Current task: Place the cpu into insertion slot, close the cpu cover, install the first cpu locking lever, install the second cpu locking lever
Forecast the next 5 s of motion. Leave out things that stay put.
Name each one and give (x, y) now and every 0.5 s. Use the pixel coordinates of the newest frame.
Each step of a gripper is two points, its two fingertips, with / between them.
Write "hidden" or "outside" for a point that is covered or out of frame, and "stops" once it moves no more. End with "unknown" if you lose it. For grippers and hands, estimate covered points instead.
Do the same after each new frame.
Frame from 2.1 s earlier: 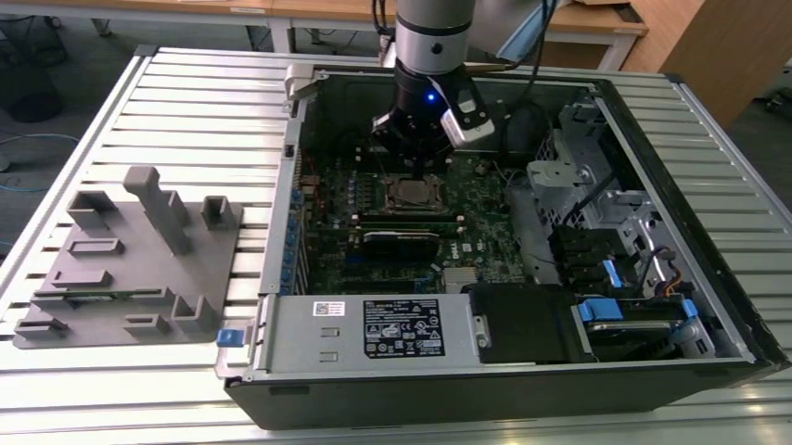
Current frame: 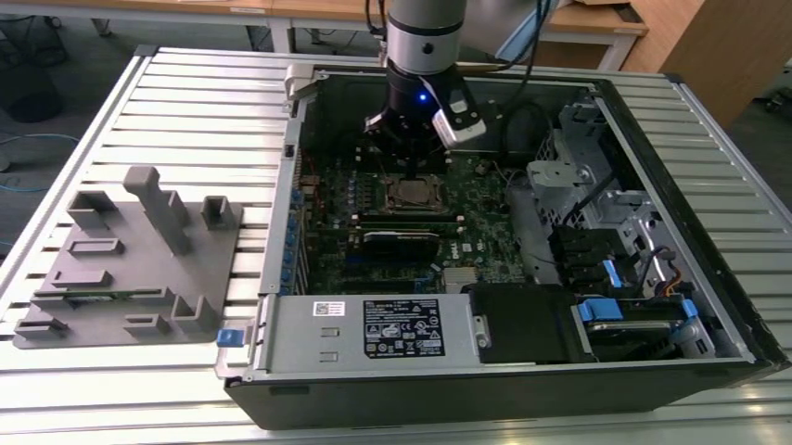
gripper: (412, 186)/(412, 186) (404, 186)/(404, 186) (396, 186)/(396, 186) (388, 186)/(388, 186) (385, 186)/(384, 186) (384, 186)/(384, 186) (385, 184)/(384, 184) stops

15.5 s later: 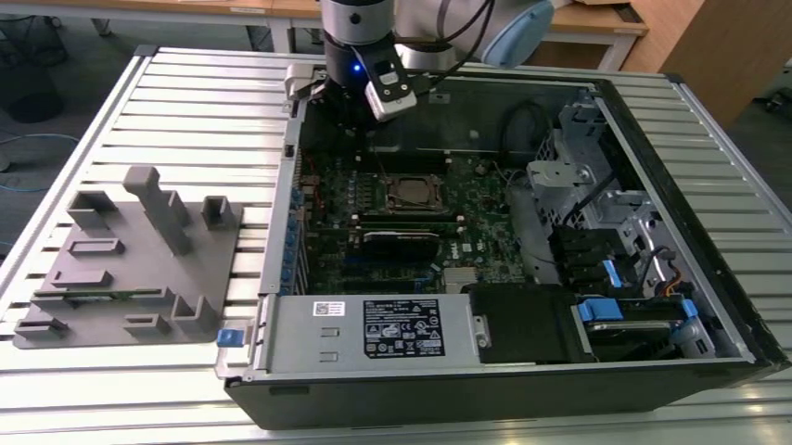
metal cpu locking lever: (379, 162) (379, 161) (379, 161) (384, 159) (391, 159) (403, 162) stops
gripper: (364, 158)/(364, 158) (364, 158)/(364, 158) (368, 158)/(368, 158) (380, 158)/(379, 158) (386, 158)/(386, 158) (389, 158)/(388, 158) (390, 158)/(390, 158) (398, 159)/(397, 159) (400, 162)/(399, 162) (406, 163)/(405, 163) (409, 165)/(408, 165)

